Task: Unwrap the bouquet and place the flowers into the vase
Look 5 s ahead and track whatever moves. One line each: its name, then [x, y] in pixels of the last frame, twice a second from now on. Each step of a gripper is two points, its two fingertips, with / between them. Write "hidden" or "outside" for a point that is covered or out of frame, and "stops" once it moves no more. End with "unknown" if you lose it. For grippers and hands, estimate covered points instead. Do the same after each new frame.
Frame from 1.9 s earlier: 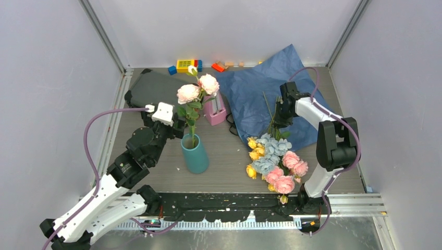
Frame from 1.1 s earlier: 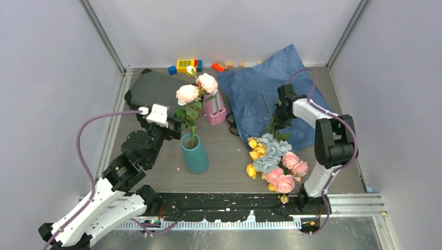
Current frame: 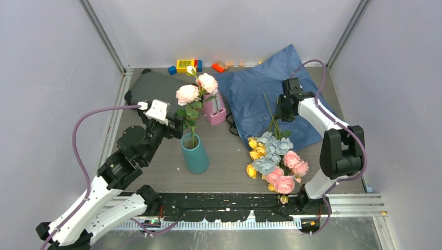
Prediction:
light blue flower stem: [272, 145] [272, 144] [273, 142] [276, 136] [279, 128] [278, 120] [278, 135] [282, 167] [288, 179] [297, 177] [296, 150]
robot's left gripper: [162, 106]/[185, 114] [162, 107]/[185, 115] [162, 107]/[185, 115] [162, 104]/[185, 114] [173, 102]/[193, 116] [173, 94]/[194, 111] [198, 81]/[214, 103] [235, 98]/[240, 124] [243, 109]/[242, 131] [240, 122]/[240, 124] [236, 126]/[236, 128]
robot's right gripper: [276, 119]/[281, 120] [276, 118]/[278, 119] [277, 115]/[277, 115] [281, 99]/[282, 99] [285, 84]/[286, 85] [285, 69]/[286, 69] [271, 80]/[272, 80] [255, 118]/[255, 118] [248, 132]/[248, 132] [247, 137]/[248, 137] [247, 123]/[254, 123]

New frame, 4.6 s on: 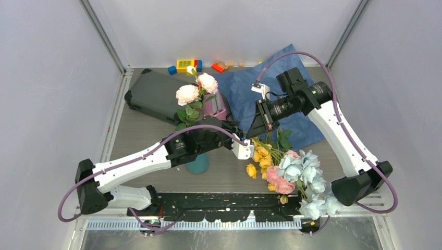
light blue flower stem: [300, 176] [295, 140] [289, 104] [268, 61] [251, 42] [254, 42] [261, 44] [268, 48] [241, 58] [210, 62] [192, 67]
robot's left gripper: [239, 124]/[239, 124] [234, 127]/[234, 128] [221, 129]/[222, 130] [226, 118]/[227, 119] [229, 118]/[230, 119] [231, 121]/[232, 122] [233, 123]/[234, 124] [217, 80]/[235, 96] [167, 50]/[191, 55] [152, 68]/[176, 69] [146, 80]/[170, 80]
robot's right gripper: [247, 137]/[248, 137] [253, 108]/[262, 111] [290, 66]/[298, 75] [286, 77]/[293, 85] [246, 84]/[250, 81] [229, 80]/[232, 75] [229, 75]/[229, 75] [243, 75]/[243, 75] [231, 86]/[231, 86] [199, 93]/[200, 93] [185, 92]/[185, 92]

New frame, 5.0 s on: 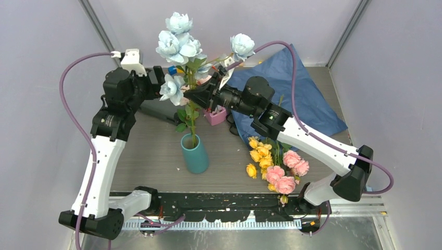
light blue flower stem: [191, 67] [184, 87] [185, 98] [181, 111] [169, 125] [155, 136] [154, 135] stops
robot's left gripper: [145, 81]/[169, 80] [140, 85]/[164, 84] [138, 89]/[163, 88] [136, 92]/[161, 91] [133, 95]/[159, 93] [120, 97]/[147, 93] [107, 85]/[137, 81] [145, 67]/[170, 72] [161, 75]/[182, 81] stops
robot's right gripper: [184, 93]/[184, 93] [182, 112]/[182, 112] [186, 124]/[186, 124] [185, 131]/[188, 127] [184, 139]/[192, 129] [191, 139]/[200, 128] [210, 126]/[222, 117] [255, 107]/[268, 108] [279, 120]/[290, 125] [280, 134]/[289, 138] [280, 139]/[286, 142]

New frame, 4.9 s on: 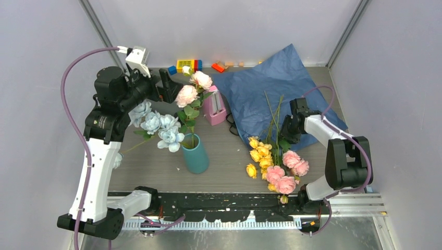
large pink rose stem: [287, 159] [279, 151] [279, 144] [280, 140] [278, 140] [276, 139] [274, 138] [273, 137] [276, 124] [276, 116] [266, 134]
small pink flower stem: [281, 169] [274, 165] [274, 161] [274, 160] [272, 161] [271, 161] [270, 162] [267, 162] [269, 162] stops
robot's left gripper: [161, 77]/[182, 84] [160, 77]/[182, 84] [156, 78]/[179, 85] [154, 81]/[177, 88] [148, 83]/[172, 89] [147, 86]/[170, 92] [151, 86]/[174, 94] [170, 66]/[192, 76] [229, 71]/[245, 84] [241, 85]/[255, 99] [258, 104]/[262, 131]
robot's right gripper: [280, 139]/[286, 142] [282, 140]/[283, 140] [284, 133]/[285, 133] [286, 126]/[286, 127] [292, 115]/[293, 115] [295, 97]/[296, 98] [278, 122]/[279, 122] [274, 124]/[275, 124] [275, 110]/[276, 110] [274, 108]/[274, 108] [259, 124]/[260, 124]

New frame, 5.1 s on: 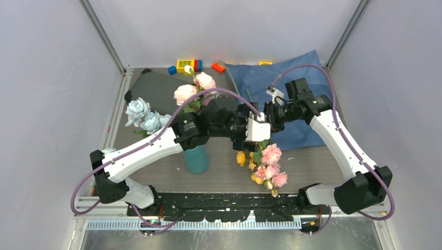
large pink rose stem: [263, 142] [264, 150] [265, 152] [267, 154] [275, 154] [278, 149] [282, 134] [268, 92] [245, 52] [219, 37] [200, 39]
robot's left gripper: [256, 114]/[256, 140] [249, 116]/[247, 141] [249, 123]/[246, 140] [249, 127]/[248, 133] [247, 133]/[247, 134] [248, 133]/[248, 134] [254, 131]/[254, 133] [248, 115]/[248, 116] [234, 94]/[234, 96] [212, 81]/[213, 82] [197, 78]/[198, 79]
robot's right gripper: [254, 132]/[255, 132] [252, 142]/[253, 142] [251, 143]/[251, 144] [251, 144]/[252, 144] [252, 142]/[257, 143] [264, 118]/[279, 119] [297, 92]/[315, 98] [304, 100]/[321, 109] [299, 105]/[316, 113] stops

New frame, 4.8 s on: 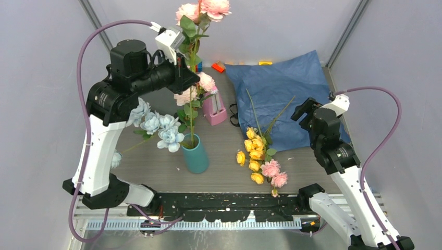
large pink rose stem: [199, 35] [201, 47] [207, 63] [212, 78] [214, 90] [218, 104] [218, 111] [217, 111] [216, 109] [217, 106] [217, 106]
robot's left gripper: [199, 76]/[200, 77] [200, 89]/[201, 90] [203, 101]/[204, 102] [206, 114]/[206, 115] [206, 121]/[206, 123] [204, 124]/[206, 127] [205, 124]/[208, 129] [205, 125]/[207, 129] [200, 107]/[208, 122] [201, 105]/[210, 118] [200, 105]/[209, 117]
robot's right gripper: [298, 107]/[314, 116] [298, 108]/[314, 116] [298, 108]/[314, 116] [296, 109]/[313, 117] [294, 108]/[310, 116] [293, 108]/[310, 116] [293, 108]/[309, 116] [292, 110]/[308, 118] [282, 117]/[298, 123] [261, 134]/[271, 137] [256, 130]/[262, 132]

